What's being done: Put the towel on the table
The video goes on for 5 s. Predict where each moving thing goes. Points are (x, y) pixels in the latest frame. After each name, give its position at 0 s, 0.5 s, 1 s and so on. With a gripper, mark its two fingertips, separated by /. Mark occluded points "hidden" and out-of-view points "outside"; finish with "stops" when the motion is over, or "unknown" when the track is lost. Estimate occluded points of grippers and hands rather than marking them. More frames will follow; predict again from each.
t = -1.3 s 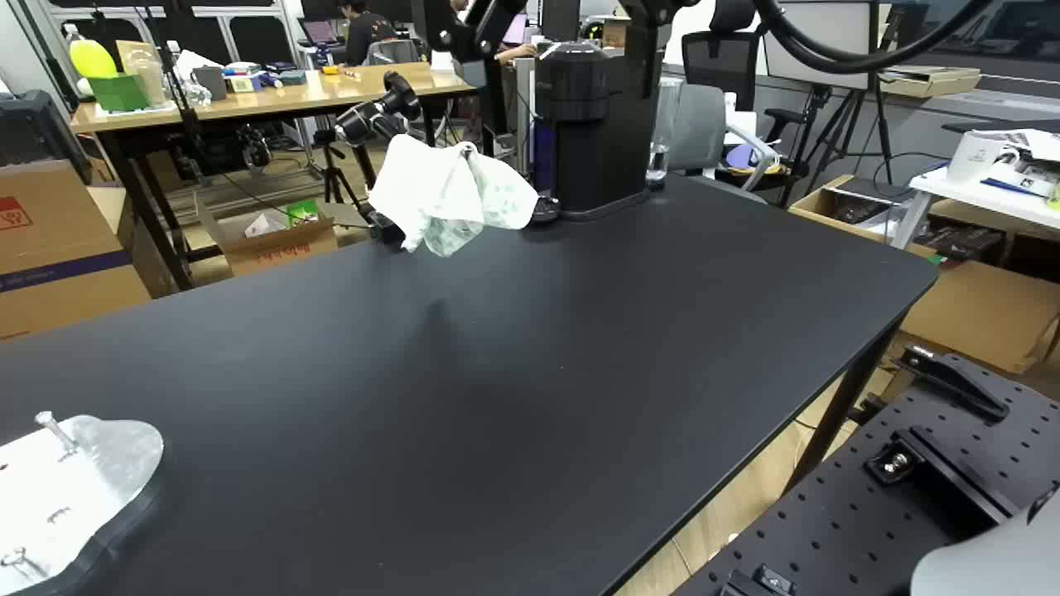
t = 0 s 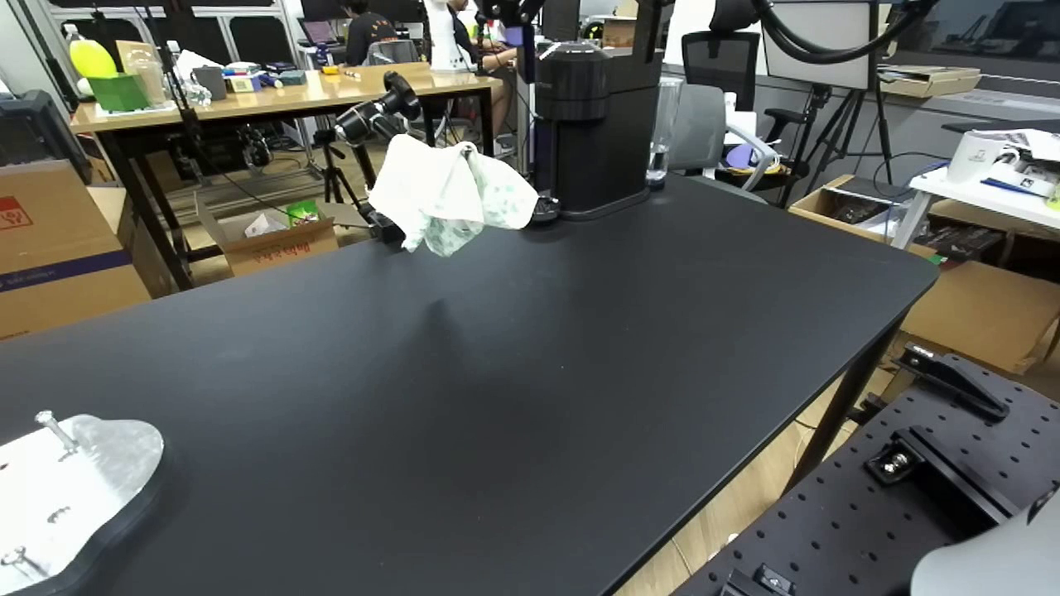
white towel with green pattern: (449, 192) (449, 192) (449, 192) (449, 192) (449, 192) (449, 192) (449, 192) (451, 193) (464, 190) (505, 190) (620, 238)
black robot gripper: (530, 81)/(651, 61) (536, 87)/(620, 67) (541, 106)/(593, 87) (550, 131)/(582, 110) (556, 164)/(565, 141) (537, 183)/(538, 159) (512, 189)/(512, 167) (505, 191)/(505, 179) (532, 162)/(531, 154) (586, 84)/(585, 76) (634, 62)/(632, 53)

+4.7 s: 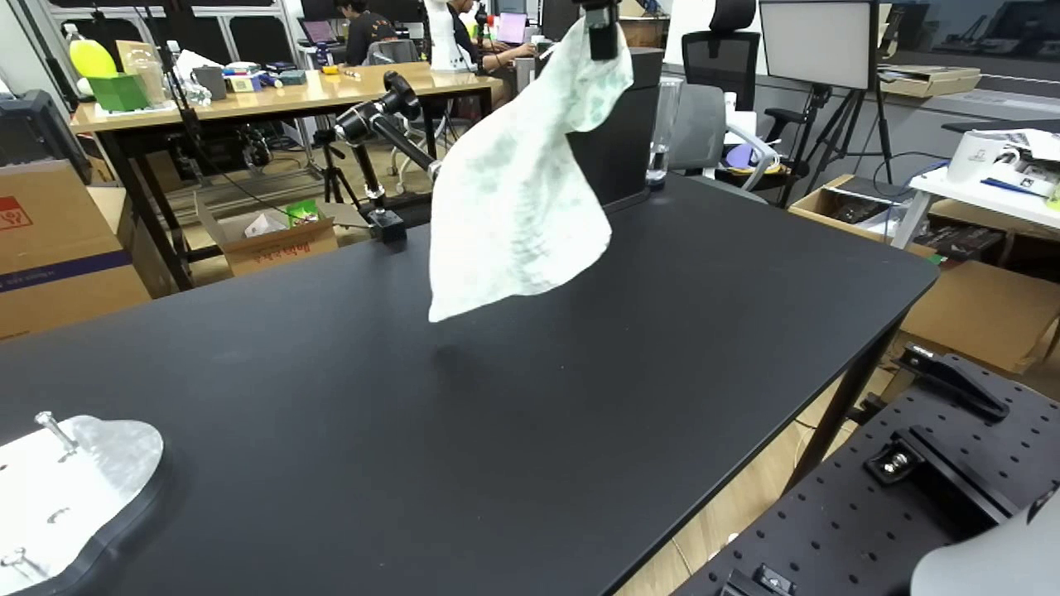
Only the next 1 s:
white towel with green pattern: (518, 190) (657, 259) (595, 290)
black robot gripper: (605, 58)/(603, 50) (645, 66)/(644, 57) (628, 111)/(636, 89)

